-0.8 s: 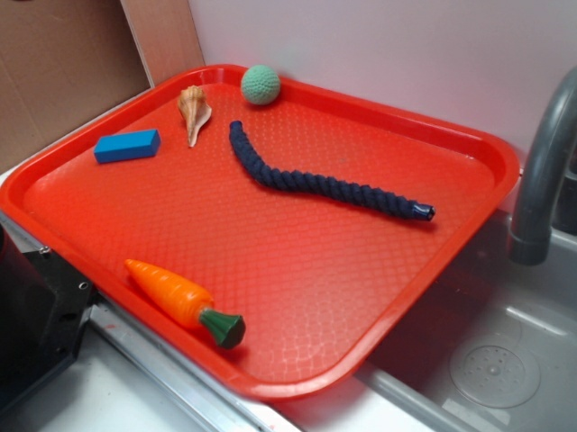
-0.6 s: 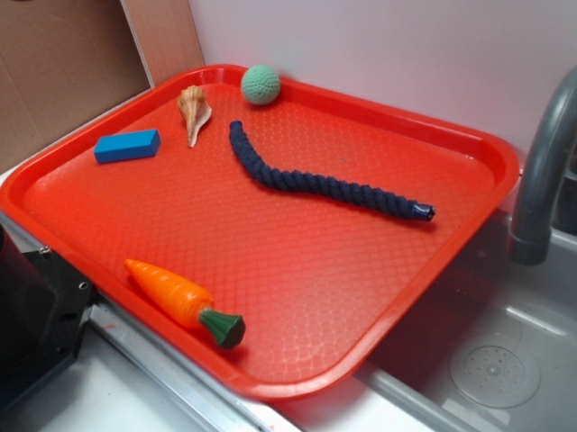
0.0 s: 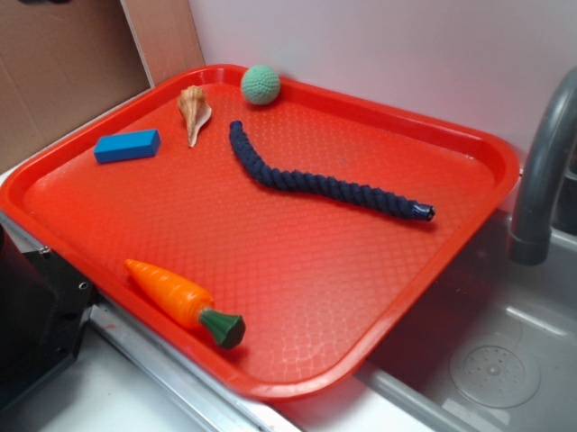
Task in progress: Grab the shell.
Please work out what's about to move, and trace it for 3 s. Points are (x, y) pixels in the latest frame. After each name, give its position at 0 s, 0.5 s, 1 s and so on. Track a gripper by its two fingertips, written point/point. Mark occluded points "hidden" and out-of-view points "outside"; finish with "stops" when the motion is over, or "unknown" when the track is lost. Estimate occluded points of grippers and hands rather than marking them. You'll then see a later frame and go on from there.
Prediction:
tan spiral seashell: (194, 112) (194, 112) (194, 112) (194, 112) (193, 110) (190, 102) (181, 78)
robot's right gripper: outside/(58, 0) (54, 49)/(122, 36) (118, 81)/(178, 70) (151, 112)/(207, 106) (166, 119)/(220, 116) (181, 117)/(221, 114) (169, 114)/(213, 112)

